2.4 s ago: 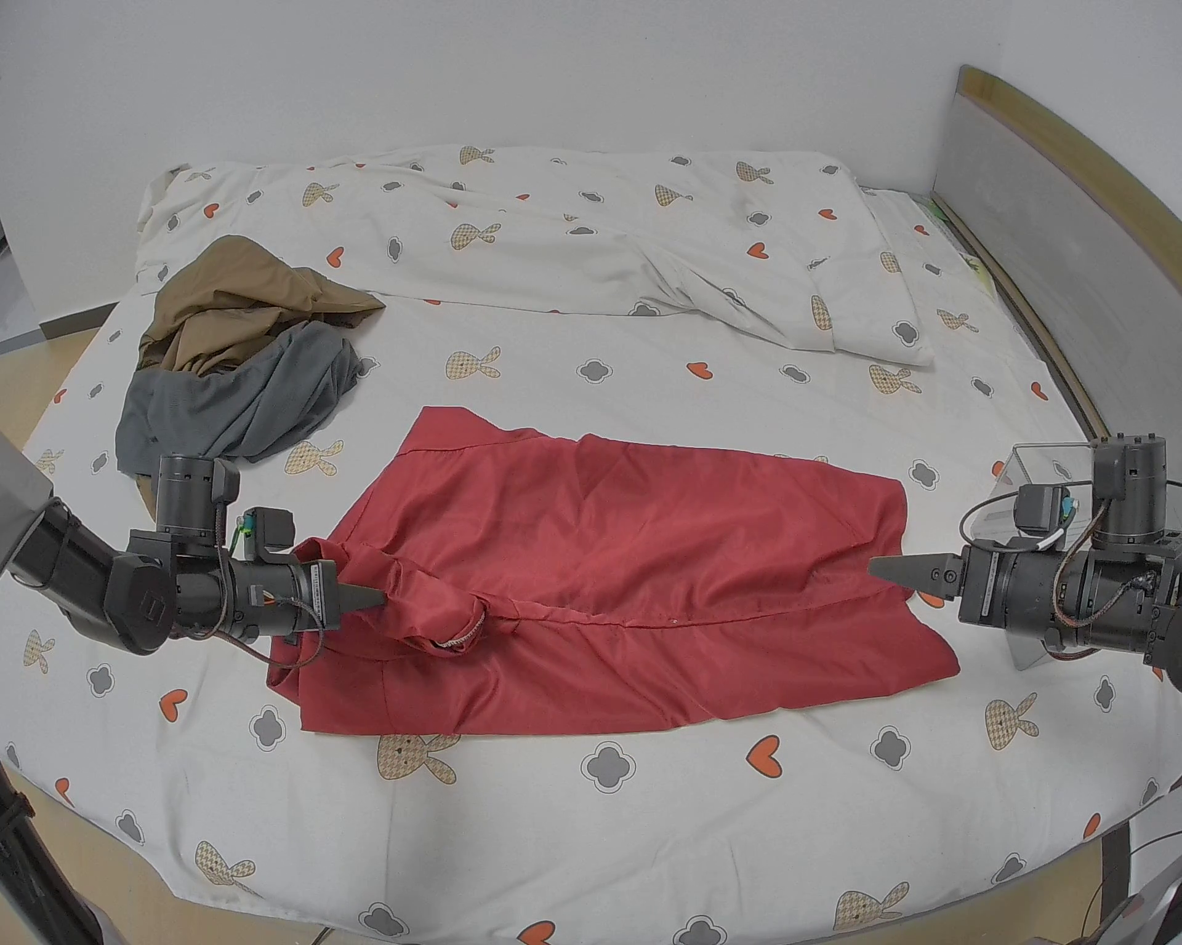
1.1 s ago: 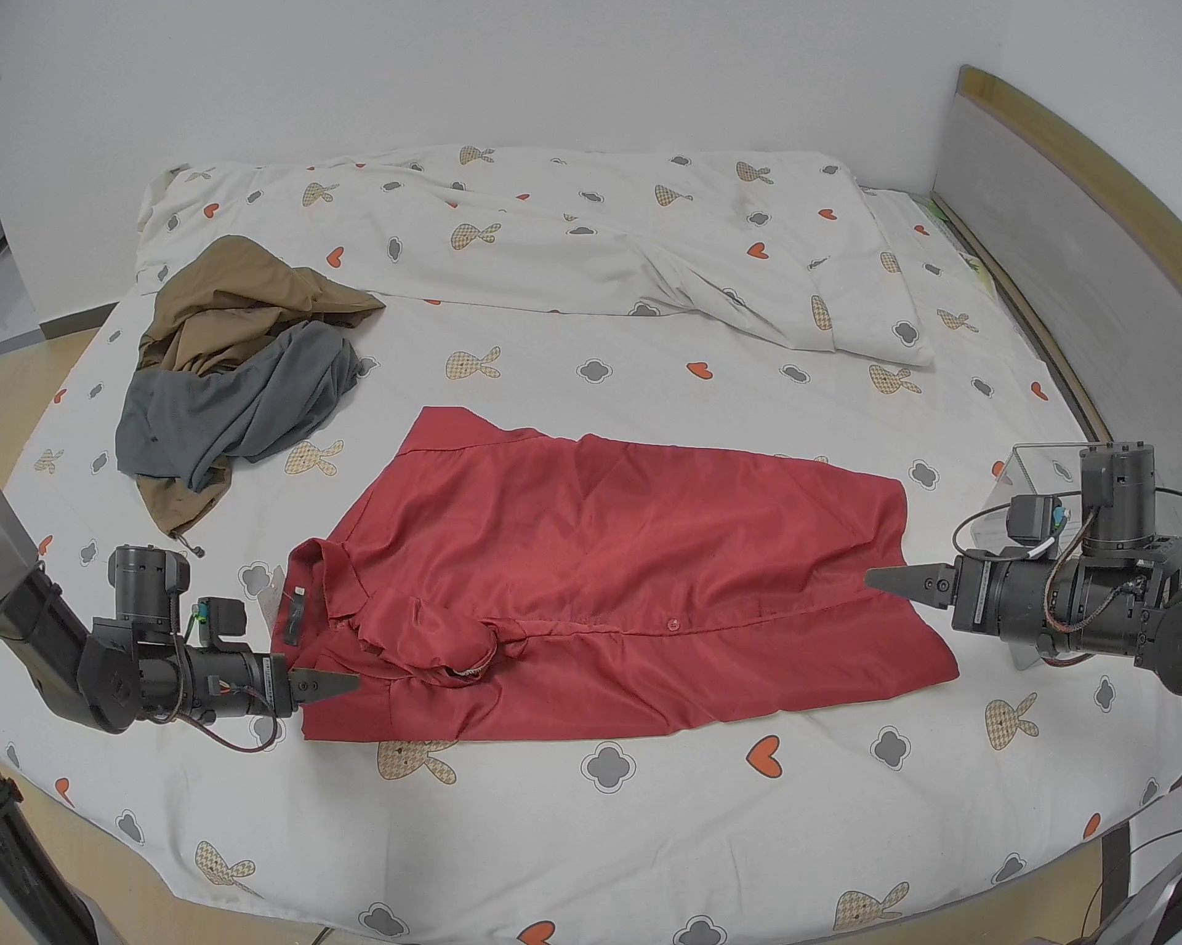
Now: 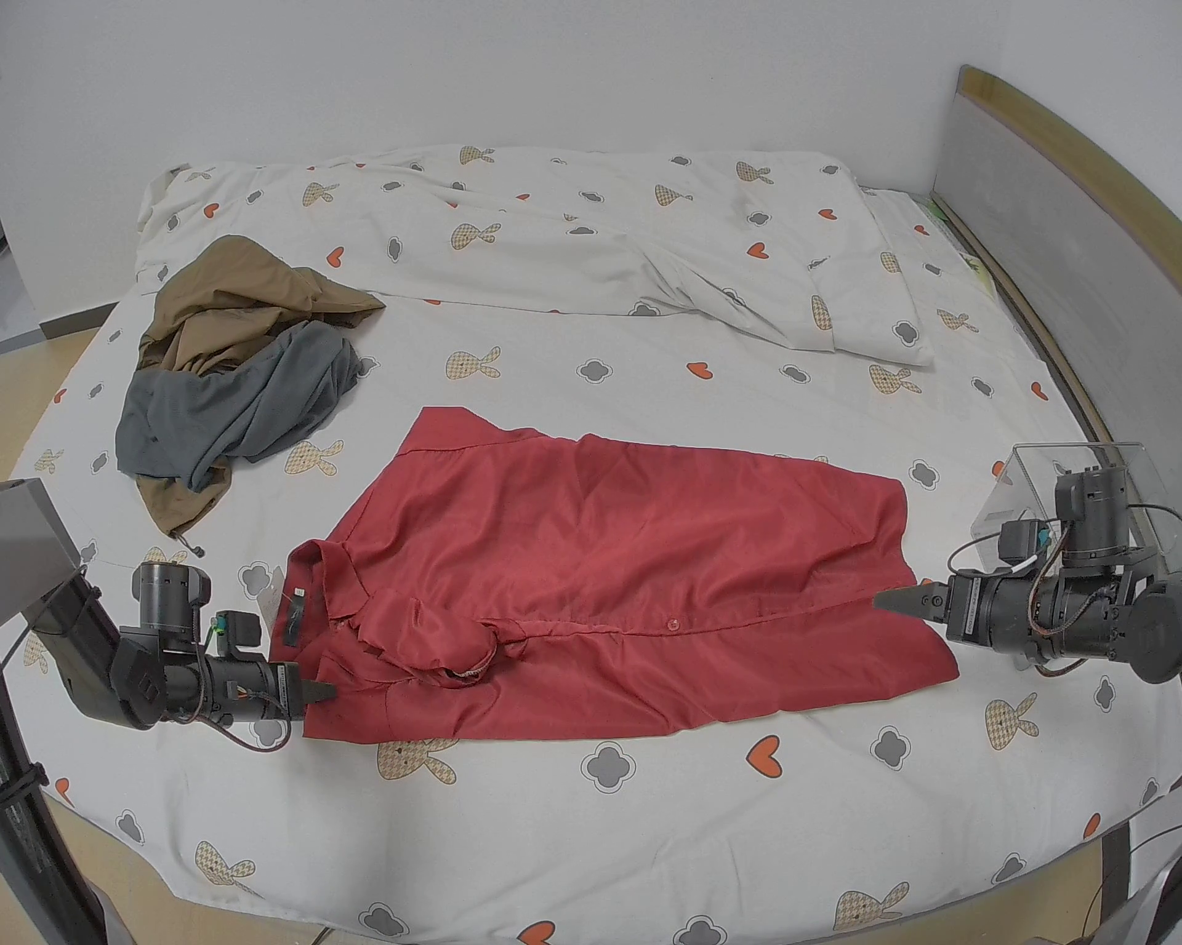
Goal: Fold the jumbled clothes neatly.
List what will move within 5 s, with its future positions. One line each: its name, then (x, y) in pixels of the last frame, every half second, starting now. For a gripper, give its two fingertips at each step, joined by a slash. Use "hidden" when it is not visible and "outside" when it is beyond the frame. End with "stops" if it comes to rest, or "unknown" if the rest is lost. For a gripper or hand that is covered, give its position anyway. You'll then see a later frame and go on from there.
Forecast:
robot's left gripper: (334, 683)/(336, 683) (316, 663)/(318, 663) (316, 666)/(318, 666) (300, 660)/(302, 659) (305, 666)/(308, 666) (273, 642)/(328, 640) (272, 612)/(328, 603) (265, 620)/(320, 611) (266, 647)/(322, 639) (269, 635)/(325, 627) (291, 536)/(348, 526)
robot's right gripper: (879, 593)/(937, 610) (893, 614)/(949, 626) (891, 627)/(913, 631) (934, 618)/(937, 619) (913, 621)/(918, 622) (912, 566)/(966, 582) (916, 492)/(971, 510) (865, 464)/(926, 479) (863, 472)/(885, 477) (869, 466)/(872, 466) (866, 464)/(870, 465)

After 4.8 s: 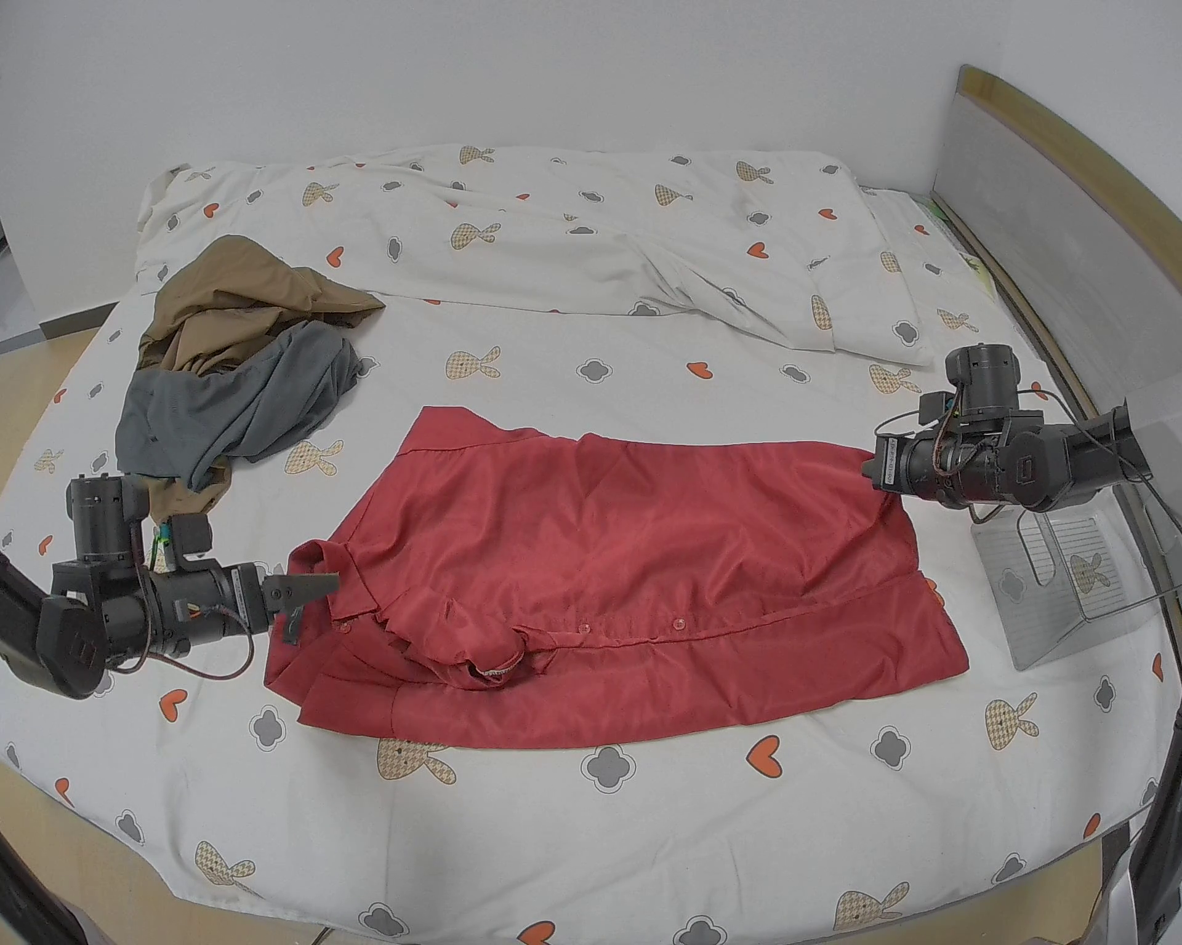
red button-up shirt: (598, 587) (598, 587) (598, 587) (600, 595) (603, 607) (604, 615) (604, 616) (605, 626) (607, 641) stops
robot's left gripper: (281, 583)/(338, 576) (307, 476)/(364, 468) (332, 489)/(395, 486) (338, 525)/(397, 536) (338, 534)/(396, 546) (343, 542)/(401, 553) (323, 549)/(383, 549) (325, 544)/(385, 551) (326, 555)/(387, 562) (343, 524)/(402, 532) (388, 519)/(428, 526)
robot's right gripper: (868, 461)/(872, 461) (859, 476)/(863, 477) (868, 493)/(873, 493) (872, 483)/(876, 483) (871, 480)/(875, 480) (872, 480)/(876, 481) (872, 477)/(876, 478) (873, 478)/(878, 479) (871, 478)/(875, 479) (868, 481)/(872, 481) (860, 486)/(864, 486)

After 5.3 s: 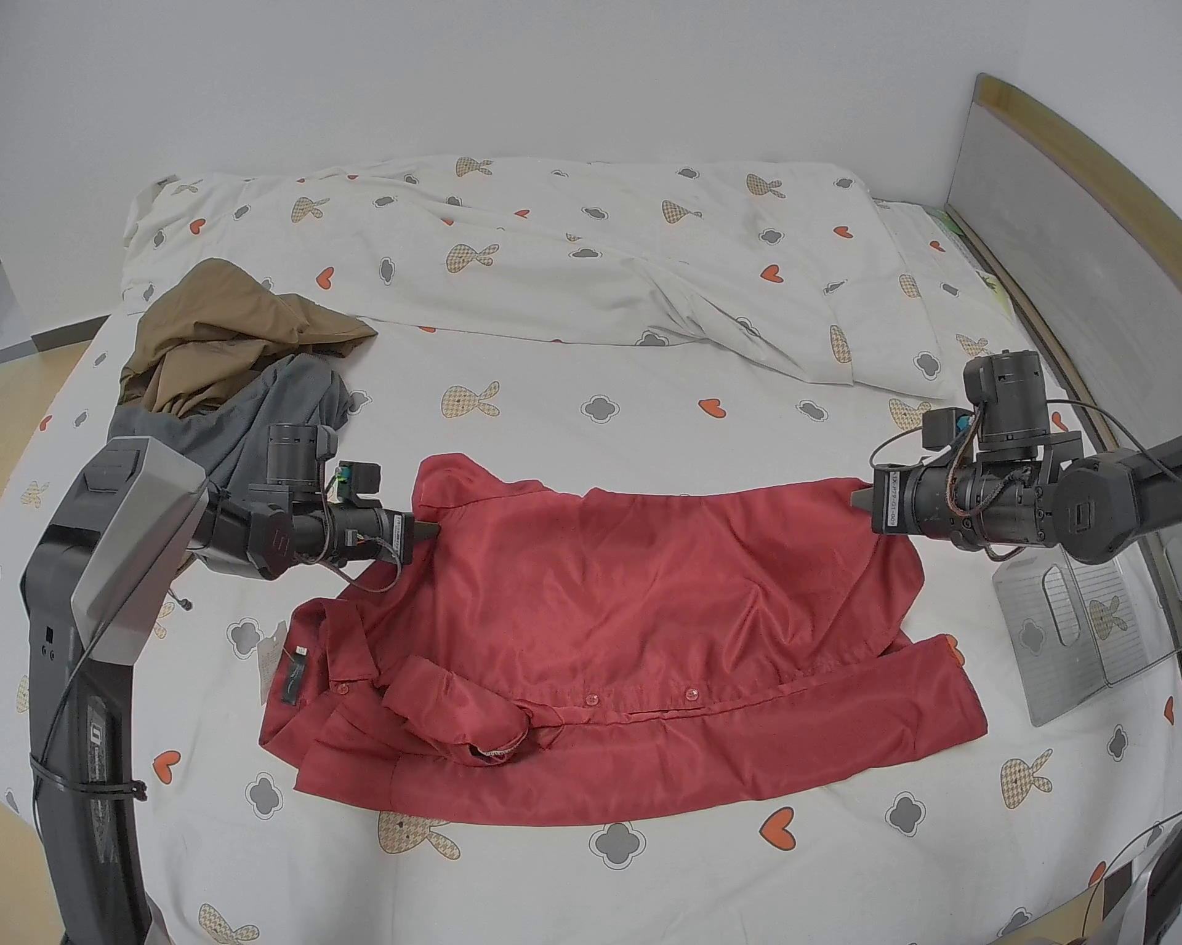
red button-up shirt: (611, 648) (608, 642) (606, 644) (604, 650) (605, 656) (607, 657) (608, 657) (608, 657) (608, 653) (605, 653) (605, 683)
robot's left gripper: (435, 524)/(438, 525) (403, 529)/(406, 530) (377, 539)/(381, 540) (377, 555)/(381, 556) (384, 566)/(387, 567) (384, 565)/(387, 566) (383, 566)/(387, 567) (387, 569)/(391, 570) (385, 561)/(388, 562) (365, 549)/(368, 550) (354, 624)/(358, 625)
robot's right gripper: (857, 490)/(861, 491) (881, 497)/(885, 498) (902, 506)/(906, 506) (903, 521)/(907, 522) (851, 523)/(919, 535) (837, 423)/(909, 438) (798, 482)/(870, 484) (820, 506)/(847, 504) (837, 486)/(841, 486) (875, 510)/(880, 509) (901, 562)/(906, 562)

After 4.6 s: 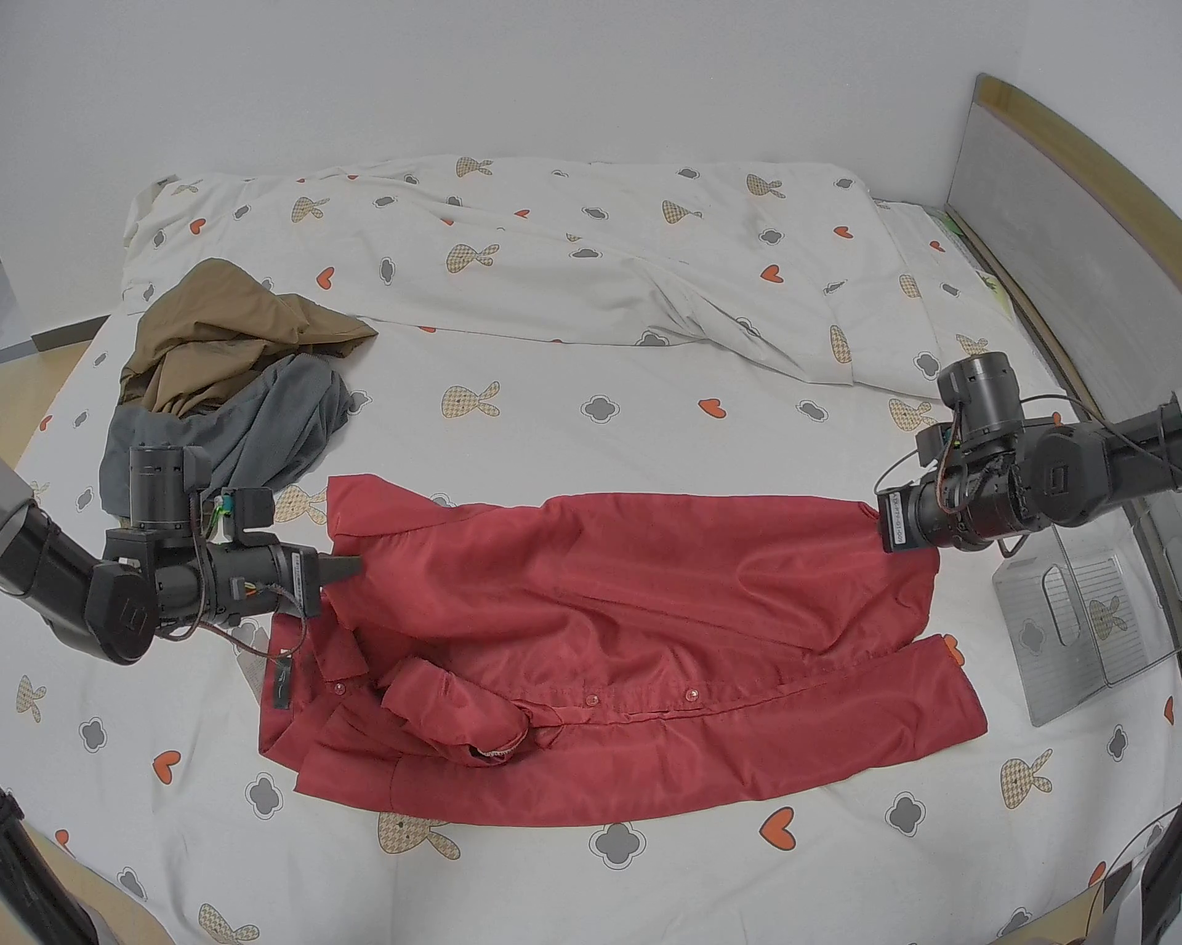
red button-up shirt: (604, 653) (606, 690) (606, 707) (608, 704) (609, 699) (609, 696) (609, 696) (609, 696) (612, 701) (617, 712) (608, 703)
robot's left gripper: (359, 558)/(363, 558) (354, 641)/(358, 642) (346, 673)/(350, 674) (337, 684)/(378, 697) (313, 606)/(376, 613) (350, 549)/(411, 546) (390, 559)/(450, 554) (425, 584)/(472, 583) (437, 588)/(440, 587) (429, 720)/(431, 721) (431, 780)/(434, 781)
robot's right gripper: (884, 517)/(888, 517) (904, 576)/(909, 576) (911, 618)/(916, 618) (879, 641)/(929, 638) (884, 528)/(958, 541) (813, 529)/(889, 539) (789, 551)/(867, 557) (784, 553)/(861, 559) (783, 557)/(861, 564) (763, 587)/(844, 588) (754, 566)/(840, 565)

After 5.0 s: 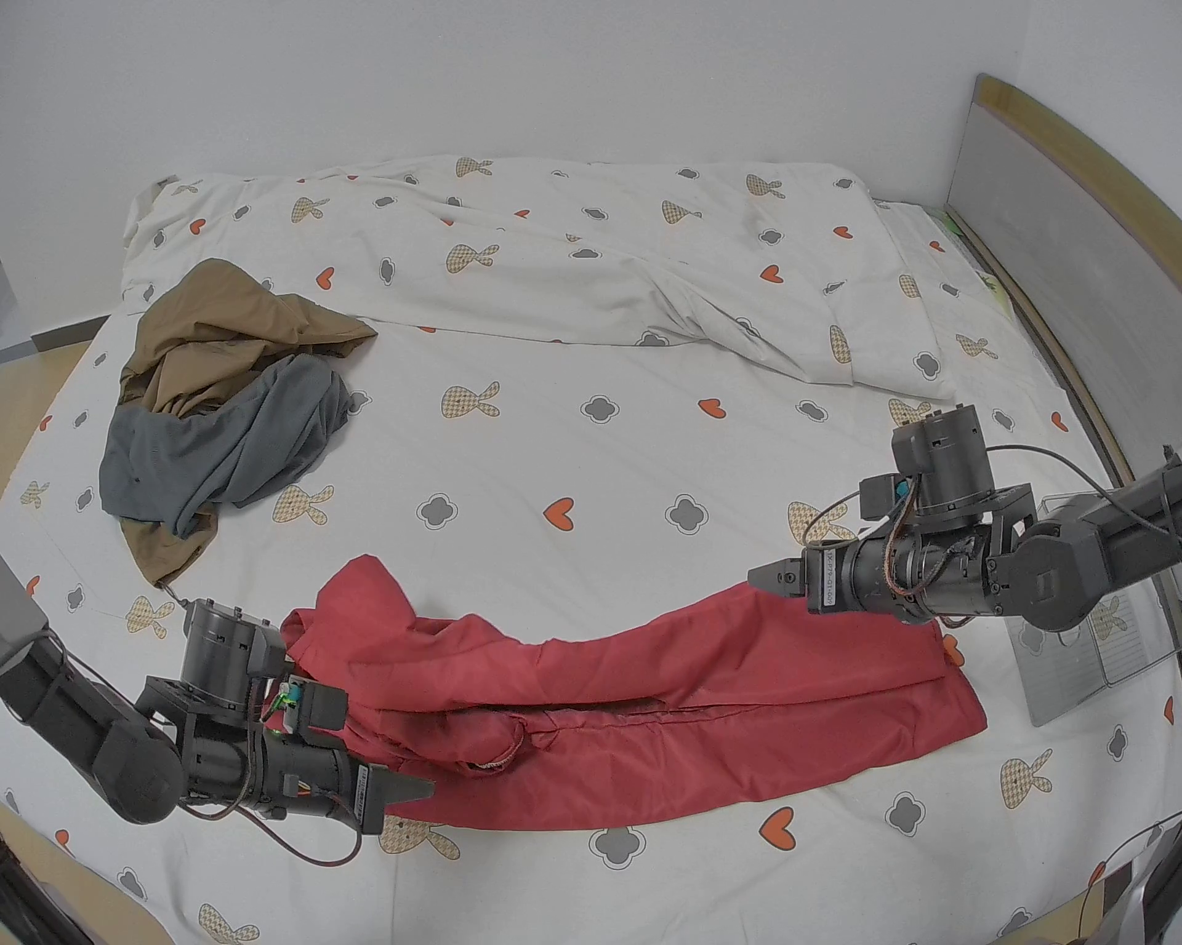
robot's left gripper: (431, 780)/(434, 781) (437, 723)/(440, 724) (418, 561)/(421, 561) (432, 547)/(434, 547) (387, 547)/(410, 546) (390, 559)/(447, 557) (414, 550)/(416, 550) (395, 551)/(398, 551) (390, 545)/(446, 544) (424, 596)/(463, 601) (427, 615)/(430, 616)
robot's right gripper: (754, 566)/(840, 565) (699, 535)/(782, 542) (648, 572)/(727, 587) (652, 650)/(740, 654) (668, 650)/(757, 654) (670, 647)/(760, 651) (675, 644)/(764, 649) stops

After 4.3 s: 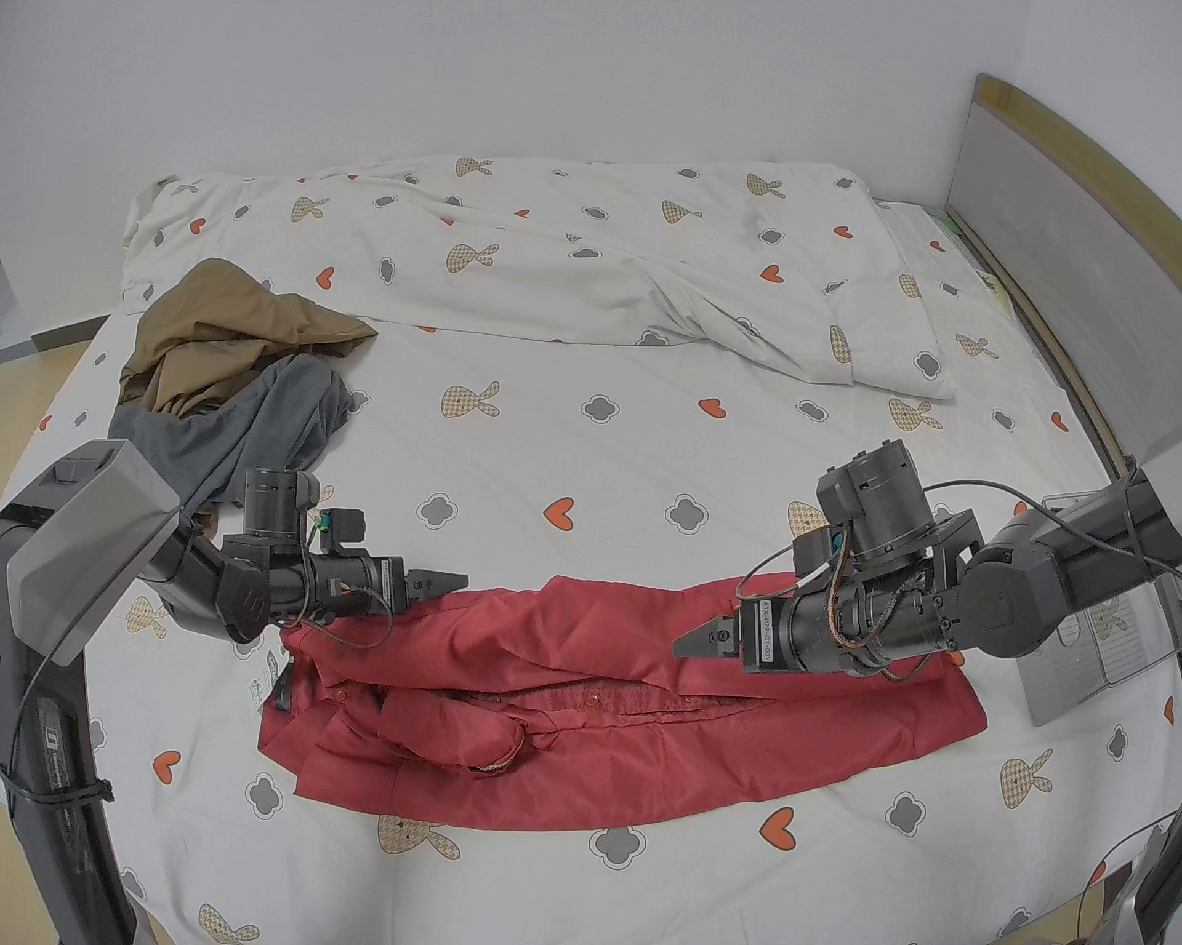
red button-up shirt: (608, 696) (612, 703) (616, 710) (622, 718) (619, 727) stops
robot's left gripper: (412, 576)/(468, 577) (437, 611)/(440, 612) (417, 651)/(420, 652) (405, 734)/(408, 736) (413, 750)/(416, 753) (418, 749)/(421, 751) (401, 770)/(406, 772) (357, 679)/(423, 696) (353, 676)/(420, 694) (330, 619)/(392, 677) (346, 646)/(409, 709)
robot's right gripper: (678, 637)/(766, 643) (677, 639)/(765, 645) (657, 576)/(746, 587) (613, 553)/(699, 567) (614, 614)/(701, 622) (653, 676)/(747, 674) (656, 705)/(752, 705) (652, 719)/(748, 717) stops

